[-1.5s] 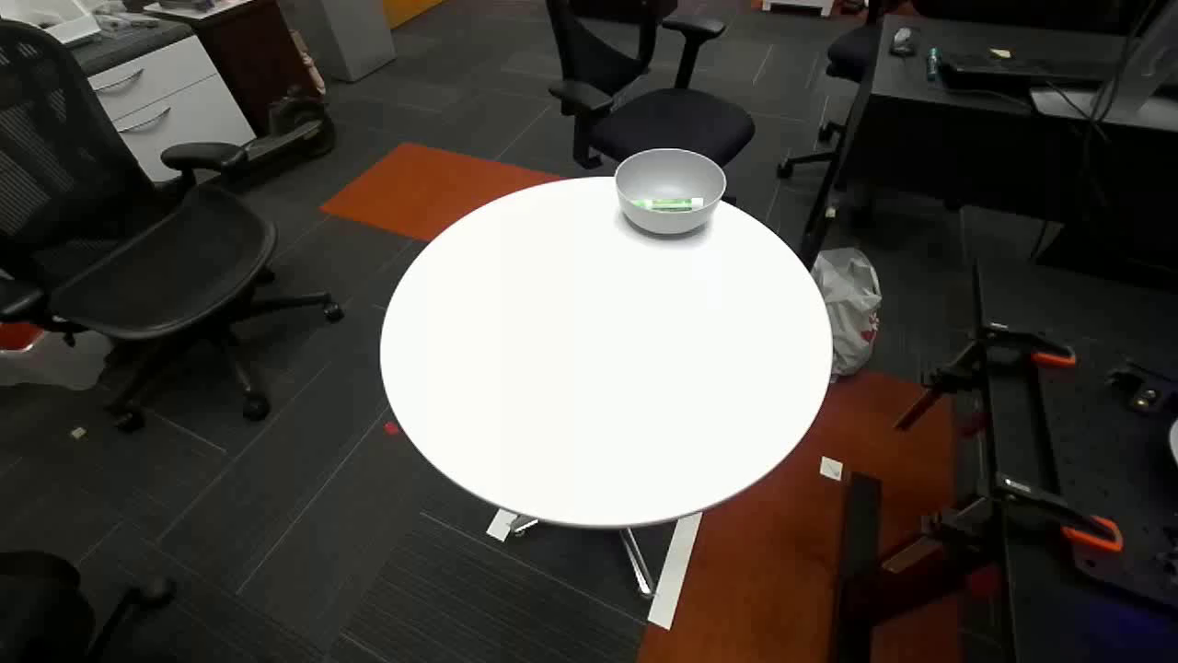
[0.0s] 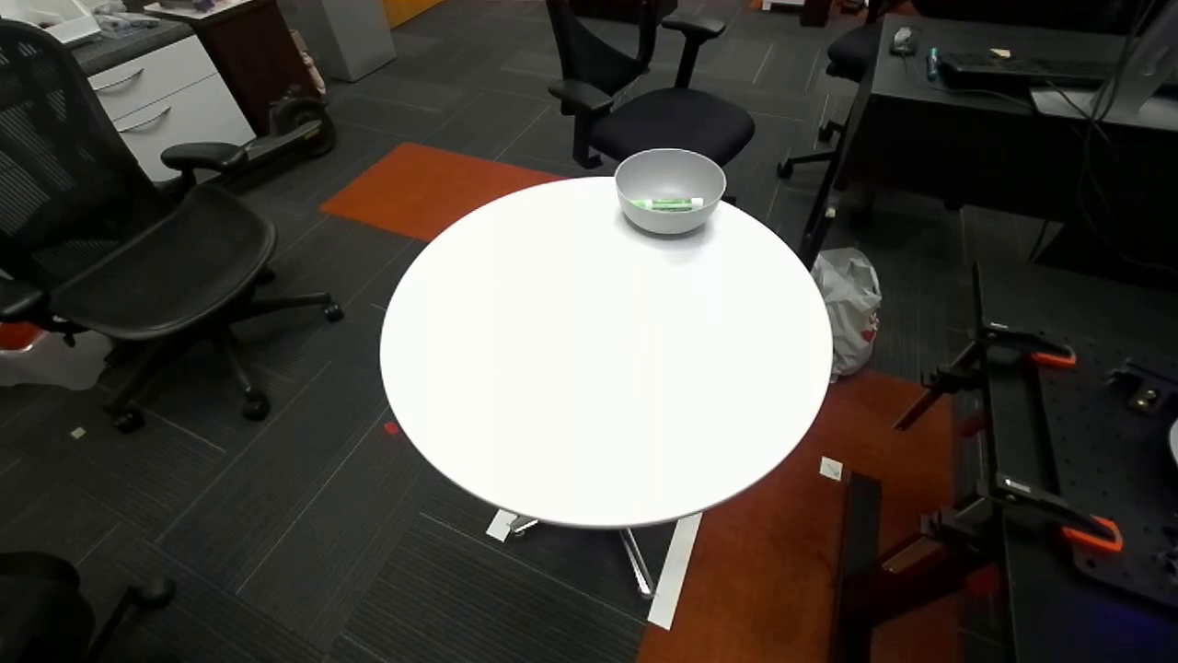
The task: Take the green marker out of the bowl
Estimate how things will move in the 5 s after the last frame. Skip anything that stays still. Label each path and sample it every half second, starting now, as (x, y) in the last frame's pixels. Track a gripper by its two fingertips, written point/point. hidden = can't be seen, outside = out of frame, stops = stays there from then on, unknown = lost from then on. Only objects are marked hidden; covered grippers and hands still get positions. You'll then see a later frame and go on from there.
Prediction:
gripper: outside/(810, 22) (715, 57)/(715, 86) (676, 95)/(672, 126) (672, 95)/(667, 126) (674, 112)/(670, 143) (668, 140)/(664, 170) (662, 159)/(660, 190) (658, 176)/(657, 208) (649, 182)/(648, 200) (645, 189)/(645, 195) (637, 173)/(636, 180)

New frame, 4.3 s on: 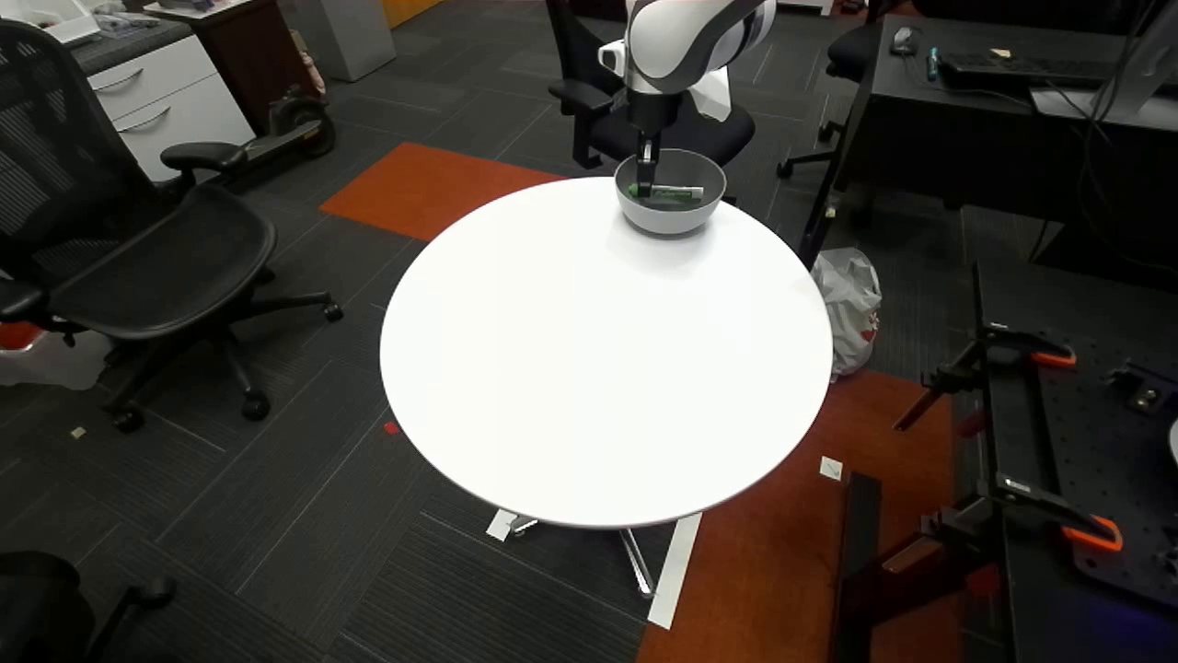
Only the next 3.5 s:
green marker: (665, 192) (663, 190) (648, 205) (632, 221) (617, 238) (616, 285) (615, 309) (615, 309)
gripper: (645, 186)/(645, 194) (644, 187)/(643, 194) (623, 144)/(622, 152) (593, 142)/(594, 151) (586, 237)/(592, 247) (589, 291)/(597, 301) (590, 274)/(615, 300) (586, 256)/(631, 297)

